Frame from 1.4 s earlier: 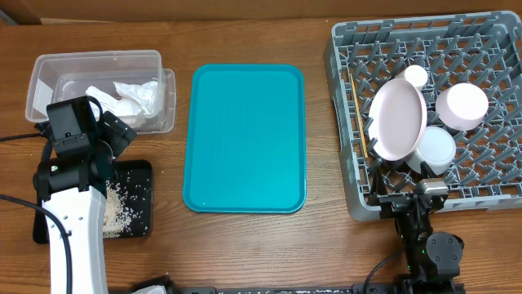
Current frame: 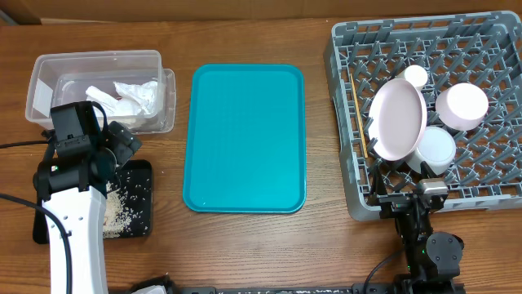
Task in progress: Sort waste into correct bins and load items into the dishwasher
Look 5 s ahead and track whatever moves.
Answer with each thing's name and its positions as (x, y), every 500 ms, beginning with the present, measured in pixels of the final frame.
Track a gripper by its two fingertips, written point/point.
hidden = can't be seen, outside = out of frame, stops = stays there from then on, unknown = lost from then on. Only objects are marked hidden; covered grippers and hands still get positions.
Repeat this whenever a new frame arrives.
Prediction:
robot's left gripper: (95, 175)/(125, 140) (133, 160)/(169, 141) (156, 171)/(193, 166) (159, 181)/(196, 179) (158, 182)/(197, 182) (152, 176)/(192, 177) (146, 171)/(188, 173) (142, 172)/(185, 172) (148, 171)/(192, 174) stops

